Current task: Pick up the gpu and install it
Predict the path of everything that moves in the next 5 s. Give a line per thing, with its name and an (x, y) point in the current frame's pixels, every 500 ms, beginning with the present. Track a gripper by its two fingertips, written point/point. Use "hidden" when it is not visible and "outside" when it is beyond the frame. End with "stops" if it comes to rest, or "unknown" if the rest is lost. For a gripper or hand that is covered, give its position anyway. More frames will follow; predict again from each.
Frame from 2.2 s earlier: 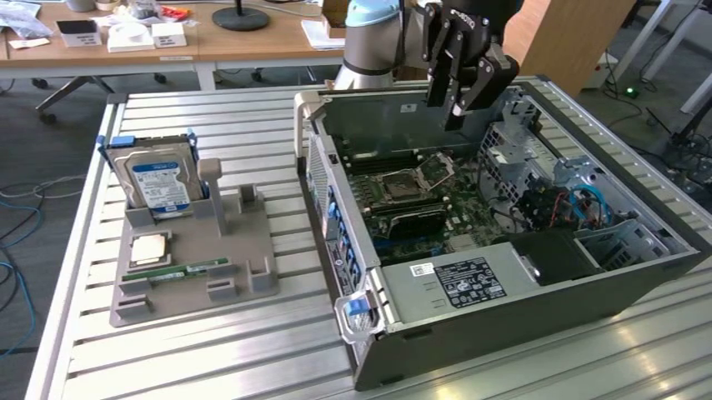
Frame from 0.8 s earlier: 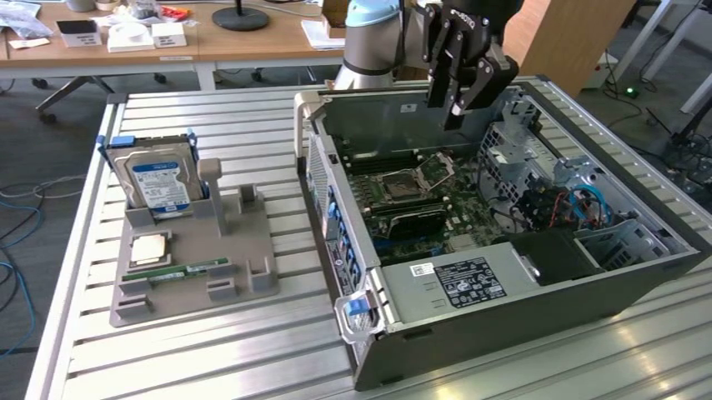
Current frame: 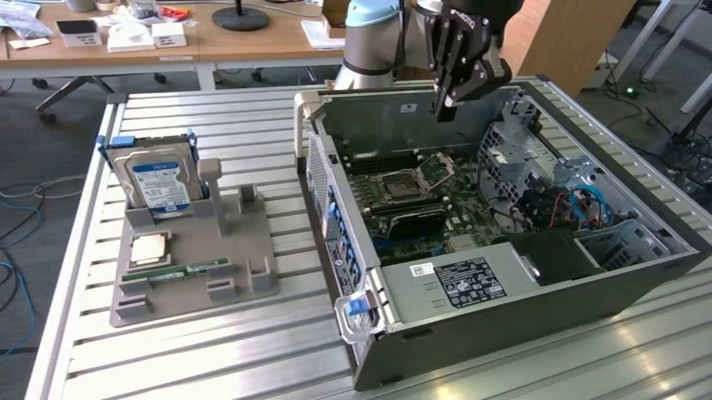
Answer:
gripper: (438, 117)/(442, 122) (440, 119)/(440, 119) (440, 119)/(440, 119) (438, 124)/(439, 124) (437, 130)/(437, 130) (435, 136)/(435, 136) (433, 142)/(433, 142) (432, 142)/(433, 143) (431, 147)/(431, 147) (430, 151)/(430, 152) (428, 155)/(428, 156)

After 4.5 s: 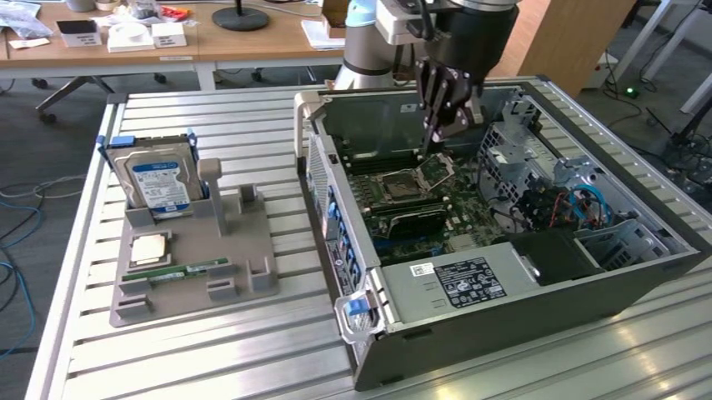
gripper: (430, 151)/(430, 152) (428, 155)/(428, 156) (428, 157)/(428, 157) (427, 157)/(427, 157) (422, 160)/(422, 161) (422, 161)/(422, 161) (422, 161)/(422, 161) (422, 161)/(422, 162) (421, 163)/(421, 163) stops

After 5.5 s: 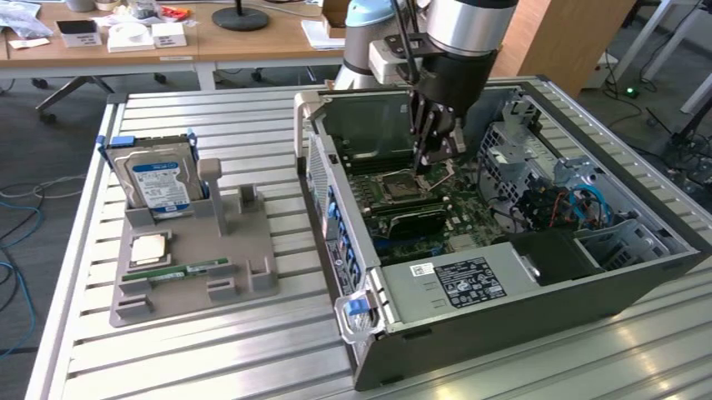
gripper: (419, 172)/(419, 173) (418, 177)/(418, 177) (417, 181)/(417, 181) (416, 182)/(416, 183) (415, 185)/(416, 185) stops

